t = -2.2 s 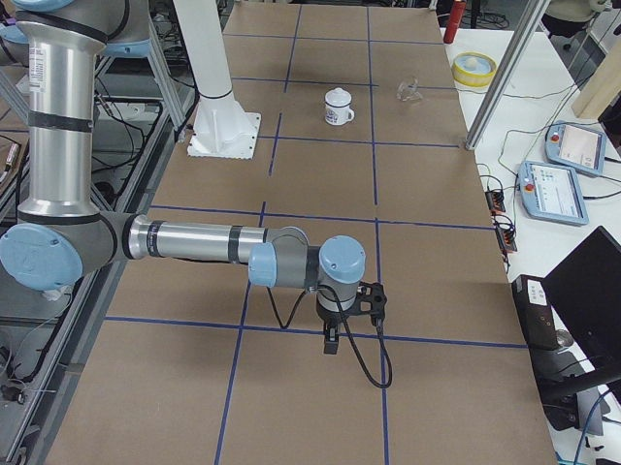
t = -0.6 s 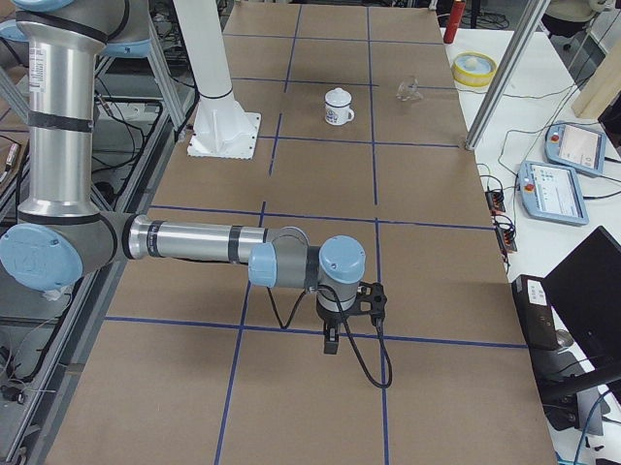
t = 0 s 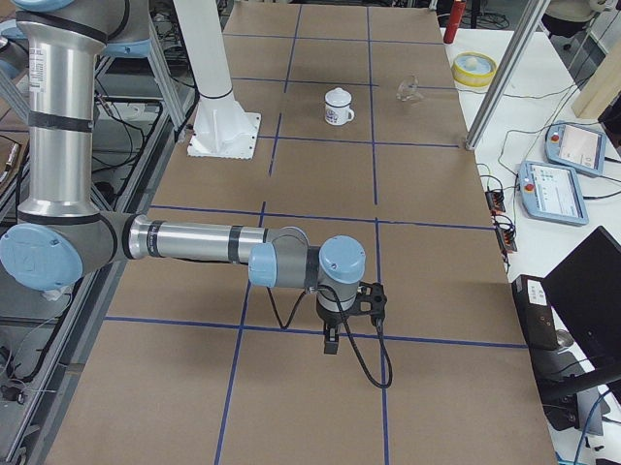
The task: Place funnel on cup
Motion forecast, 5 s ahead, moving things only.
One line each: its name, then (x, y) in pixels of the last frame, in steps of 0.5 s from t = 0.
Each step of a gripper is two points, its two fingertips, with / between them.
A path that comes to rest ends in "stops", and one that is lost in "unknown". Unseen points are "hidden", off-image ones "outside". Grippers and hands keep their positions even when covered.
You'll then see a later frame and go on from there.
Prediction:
white cup lid: (338, 96) (338, 96) (338, 96) (338, 96) (338, 96) (338, 96) (338, 96) (338, 96) (338, 90) (338, 83) (337, 77)
robot's left gripper: outside (396, 28)/(409, 21) (391, 66)/(406, 62) (365, 72)/(374, 78) (351, 80)/(355, 89) (342, 88)/(345, 99) (341, 88)/(343, 99) (339, 90)/(341, 99) (337, 90)/(338, 99) (335, 88)/(335, 92) (335, 70)/(335, 74)

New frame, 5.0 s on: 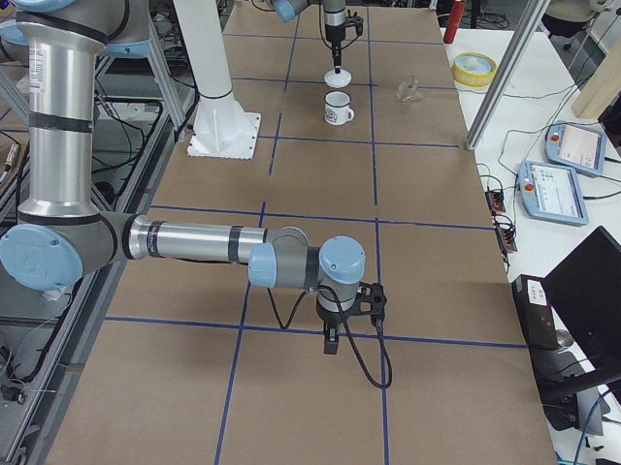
white cup lid: (338, 78) (326, 74) (320, 77) (318, 84) (317, 90) stops
robot's left gripper: (336, 72)/(336, 76) (325, 63)/(324, 68) (318, 76)/(317, 81) (317, 84)/(316, 88) (317, 85)/(316, 90) (328, 73)/(327, 83) (355, 58)/(365, 59) (378, 73)/(393, 66) (392, 81)/(408, 72) (404, 83)/(420, 72) (406, 84)/(421, 74)

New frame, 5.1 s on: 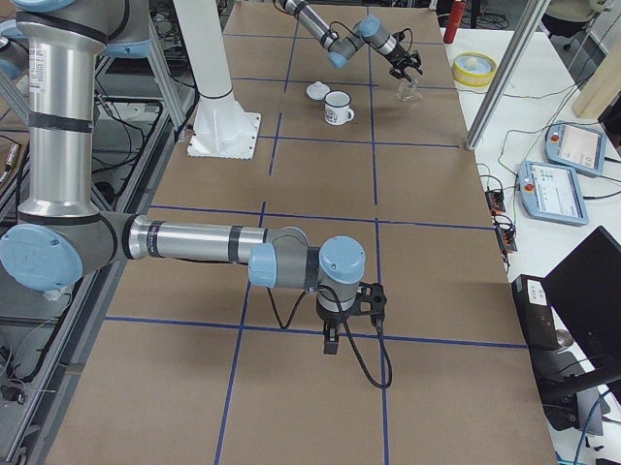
clear funnel: (408, 90) (408, 90) (408, 90) (409, 86) (410, 80) (395, 76) (369, 73) (344, 70) (342, 78) (339, 86) (337, 93)
robot's left gripper: (407, 84)/(420, 75) (410, 84)/(419, 78) (411, 84)/(418, 79) (415, 80)/(416, 80) (413, 66)/(414, 66) (387, 47)/(388, 47) (357, 52)/(357, 53) (351, 73)/(351, 73) (346, 82)/(347, 83) (342, 92)/(343, 92) (341, 98)/(341, 98)

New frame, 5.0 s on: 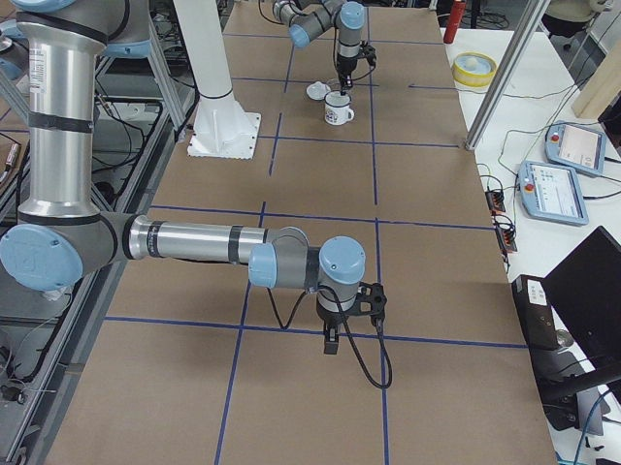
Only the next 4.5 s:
robot's left gripper: (341, 97)/(341, 98) (341, 101)/(341, 102) (339, 103)/(339, 105) (337, 84)/(340, 94) (362, 34)/(361, 45) outside outside outside stops

